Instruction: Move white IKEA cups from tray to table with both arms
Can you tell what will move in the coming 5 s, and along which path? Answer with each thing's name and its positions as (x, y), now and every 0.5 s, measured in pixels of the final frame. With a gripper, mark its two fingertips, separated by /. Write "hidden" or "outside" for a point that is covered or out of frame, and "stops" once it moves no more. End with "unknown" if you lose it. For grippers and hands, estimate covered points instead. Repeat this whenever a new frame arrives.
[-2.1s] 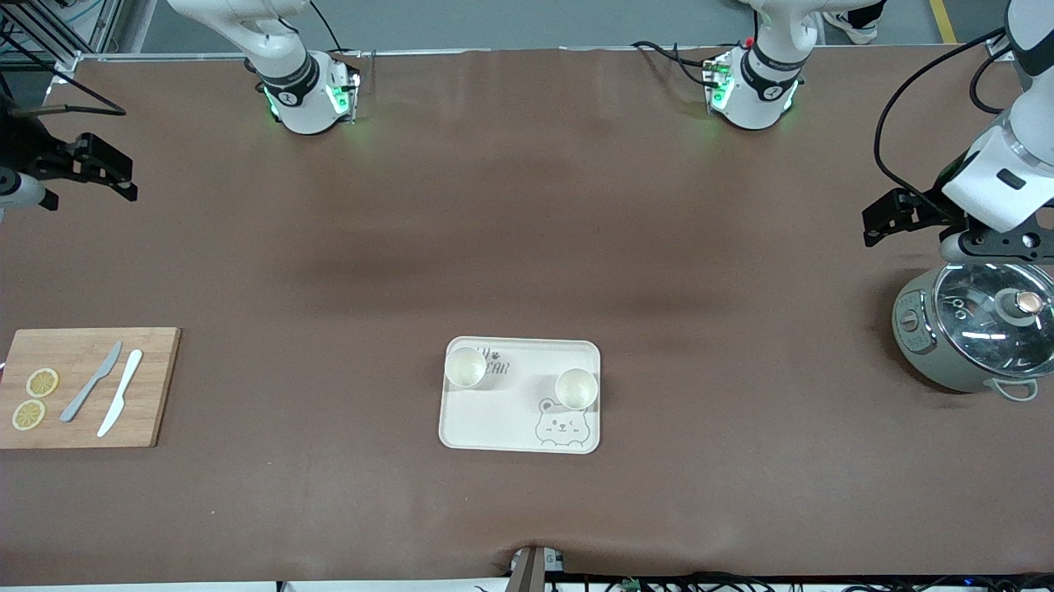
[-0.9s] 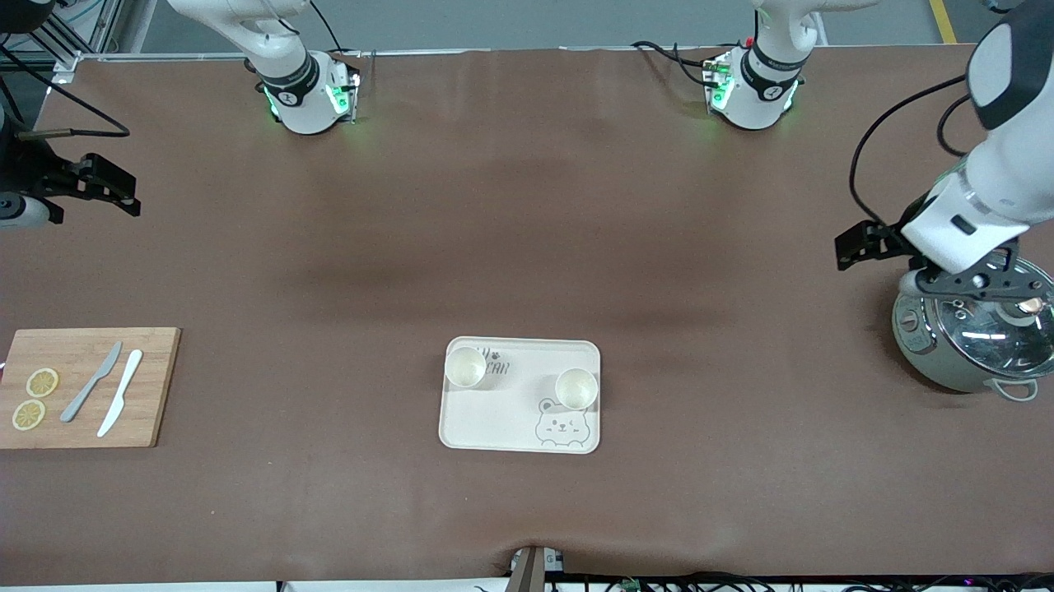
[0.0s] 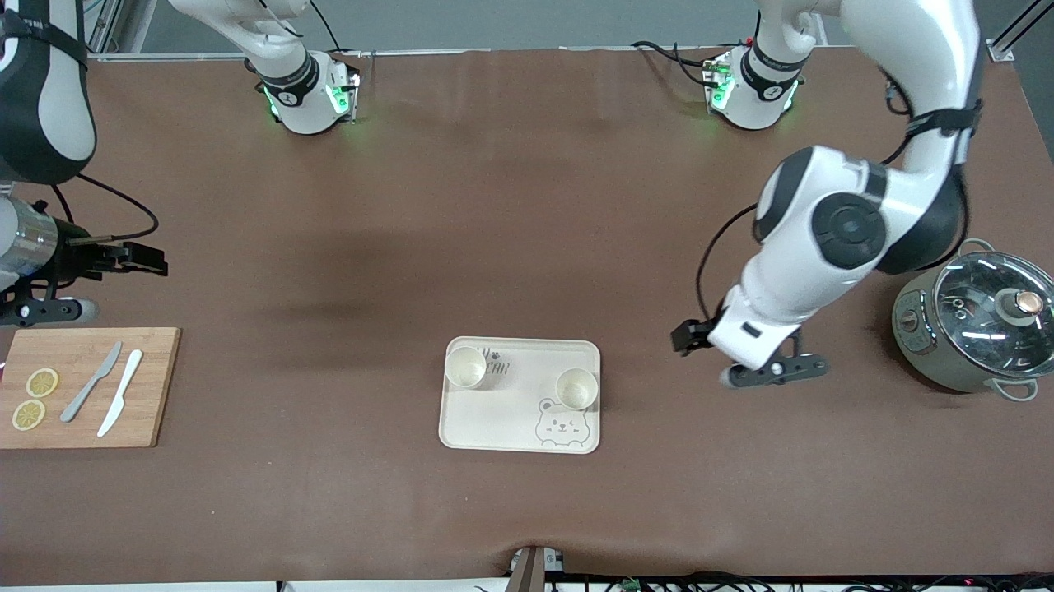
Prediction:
white cup: (466, 367) (466, 367) (466, 367) (466, 367) (466, 367) (466, 367) (466, 367) (466, 367) (452, 362) (400, 349) (322, 331)
white cup: (575, 388) (575, 388) (575, 388) (585, 389) (608, 390) (631, 392) (676, 380) (732, 354) (753, 337) stops
robot's left gripper: (683, 350)/(737, 343) (610, 382)/(657, 370) (590, 385)/(628, 375) (582, 382)/(604, 377) (591, 382)/(593, 381) (610, 396)/(612, 395) (698, 383)/(700, 382) (755, 345)/(757, 345) (767, 334)/(769, 334) (766, 328)/(770, 327) (758, 334)/(791, 324)
robot's right gripper: (103, 275)/(164, 270) (167, 292)/(219, 296) (268, 298)/(318, 309) (332, 306)/(378, 321) (384, 315)/(426, 333) (422, 326)/(458, 348) (439, 338)/(461, 353) (453, 354)/(454, 354) (448, 359)/(448, 359) (367, 346)/(368, 346) (277, 330)/(278, 330)

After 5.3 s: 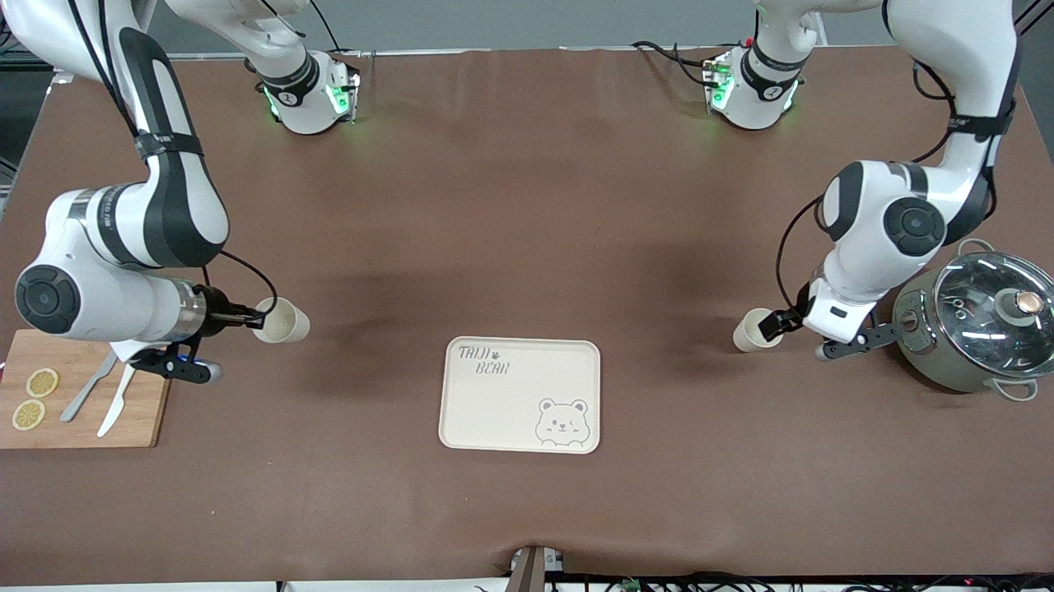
white cup: (282, 322) (251, 317) stops
robot's left gripper: (769, 336)/(813, 323) (800, 329)/(850, 314) (813, 308)/(870, 294) (839, 287)/(902, 277) (843, 284)/(908, 276) (852, 261)/(919, 252) (862, 243)/(931, 234) (858, 221)/(927, 212) (856, 208)/(924, 199) stops
robot's right gripper: (257, 315)/(258, 315) (227, 315)/(228, 315) (227, 311)/(228, 312) (232, 310)/(233, 311) (211, 309)/(238, 311) (147, 311)/(197, 312) (103, 309)/(169, 305) (34, 262)/(110, 261) (17, 209)/(94, 207) (36, 208)/(108, 204) (35, 211)/(106, 207)

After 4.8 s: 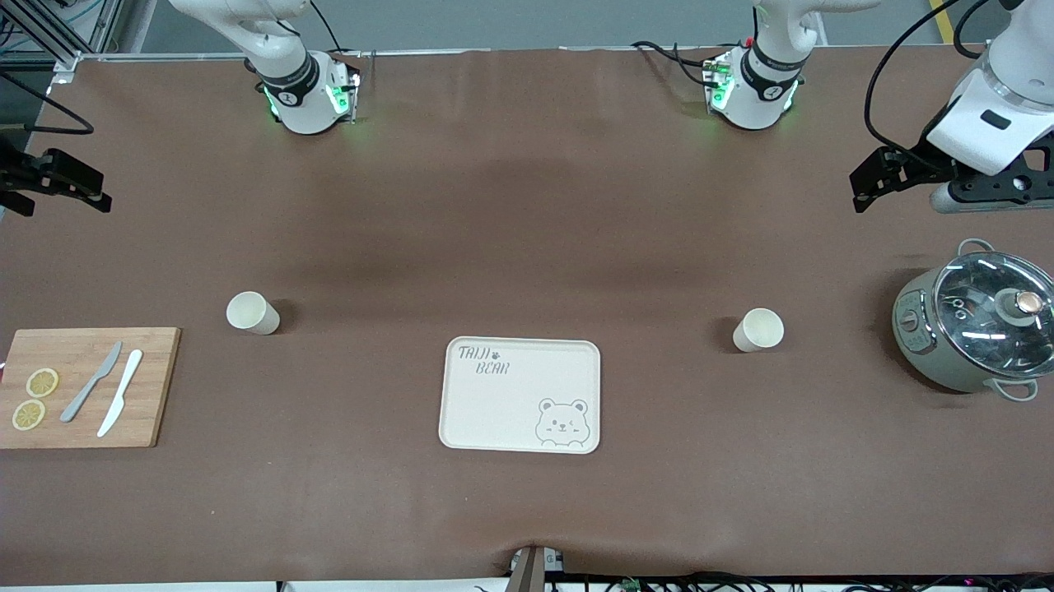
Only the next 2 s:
robot's left gripper: (860, 207)/(929, 204) (856, 209)/(924, 207) (855, 217)/(924, 215) (851, 222)/(920, 220) (853, 227)/(921, 225)

